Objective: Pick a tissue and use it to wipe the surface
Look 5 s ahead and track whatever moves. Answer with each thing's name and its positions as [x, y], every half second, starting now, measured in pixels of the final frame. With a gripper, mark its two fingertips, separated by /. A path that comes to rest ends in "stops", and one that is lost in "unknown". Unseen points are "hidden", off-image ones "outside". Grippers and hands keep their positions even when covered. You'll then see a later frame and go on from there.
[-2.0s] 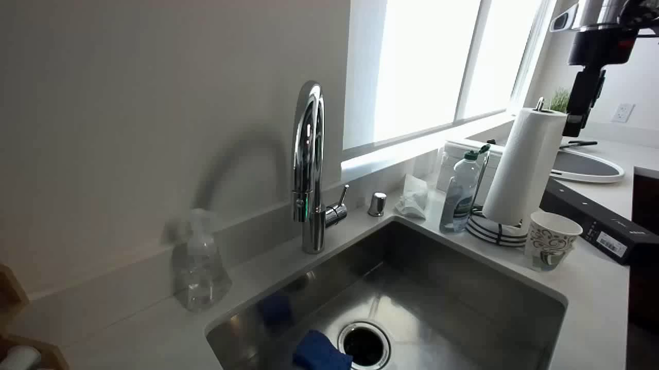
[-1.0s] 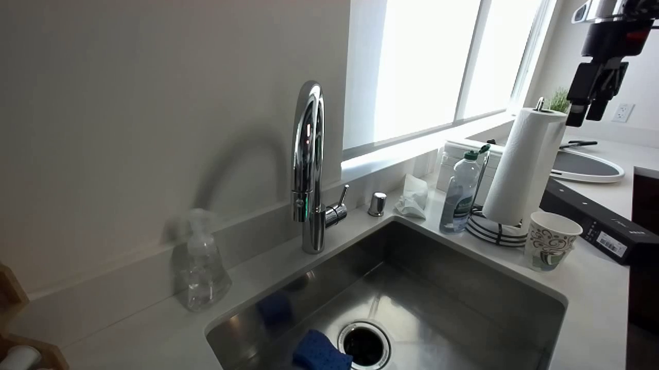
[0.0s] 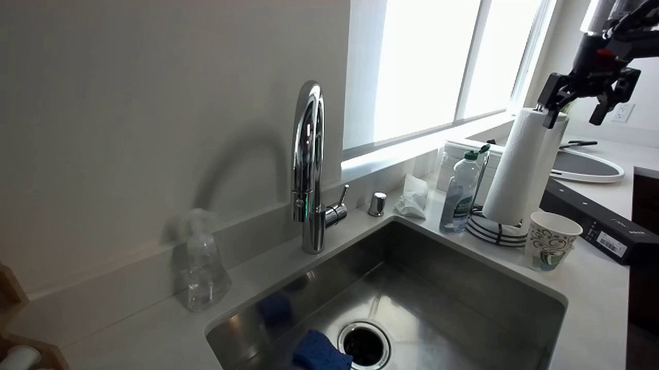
white paper towel sheet: [535, 171] [536, 171] [536, 172] [537, 173] [538, 184] [540, 194] [542, 203] [545, 209] [544, 207] [542, 203] [540, 198]
gripper: [593, 124]/[550, 128] [590, 124]/[547, 126] [578, 133]/[543, 133] [560, 138]/[551, 138] [553, 153]/[552, 153] [550, 173]/[549, 173] [544, 191]/[544, 192] [541, 201]/[540, 201] [537, 198]/[537, 198] [531, 187]/[531, 187] [531, 180]/[531, 180]

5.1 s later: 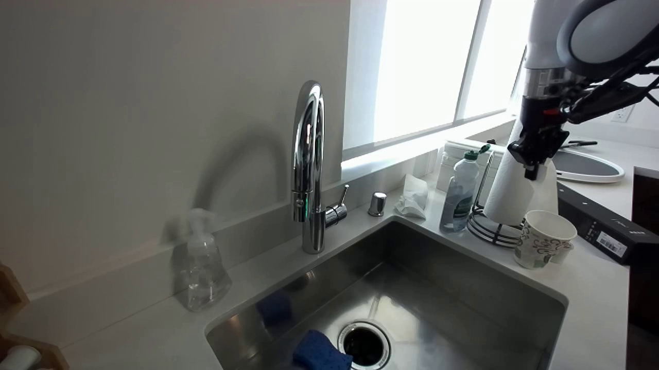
white paper towel sheet: [540, 197] [540, 191] [538, 182] [530, 175] [526, 175] [523, 178] [526, 185] [530, 195] [526, 206] [521, 213] [518, 215]
gripper: [531, 178]/[531, 179] [539, 164]/[539, 164] [548, 144]/[547, 144] [553, 130]/[553, 130] [552, 131]/[551, 131] [544, 135]/[544, 135] [536, 145]/[536, 145] [522, 167]/[521, 167] [515, 194]/[515, 194] [508, 216]/[508, 216] [505, 218]/[505, 218]

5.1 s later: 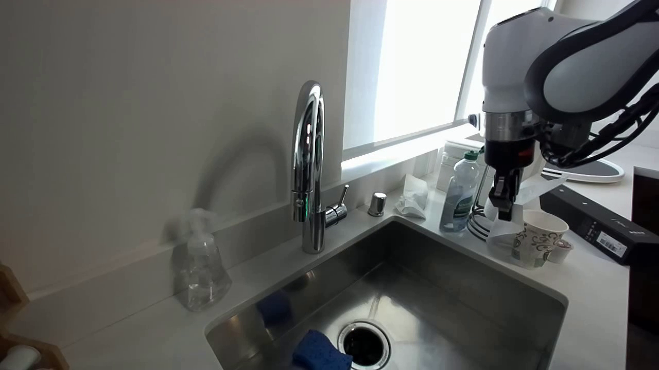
white paper towel sheet: [518, 215] [498, 231] [472, 242] [457, 241] [445, 237] [439, 212] [434, 184] [430, 160] [432, 187] [435, 215] [431, 240]
patterned paper cup: [539, 238] [539, 241] [529, 241] stops
gripper: [505, 219]/[505, 219] [483, 255]/[483, 256] [467, 278]/[467, 278] [447, 274]/[447, 274] [432, 269]/[432, 270] [416, 249]/[416, 250] [416, 180]/[416, 180] [442, 120]/[442, 120] [496, 146]/[496, 146] [514, 175]/[515, 176] [483, 201]/[484, 201]

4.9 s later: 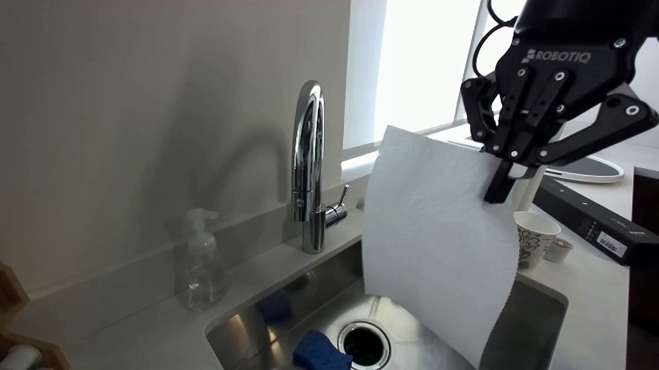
white paper towel sheet: [438, 238] [389, 254] [373, 306] [272, 331] [236, 361] [249, 369] [268, 369] [268, 369] hidden hidden hidden
gripper: [487, 200]/[488, 201] [477, 208]/[478, 209] [430, 297]/[432, 298] [334, 361]/[336, 362] outside outside outside outside outside outside outside

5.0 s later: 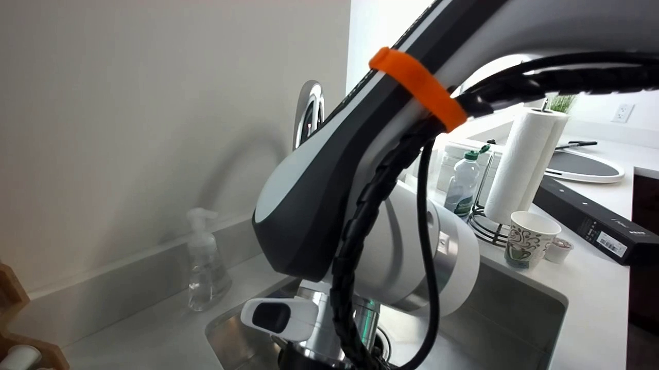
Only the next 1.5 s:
gripper: outside outside outside [471, 362]/outside

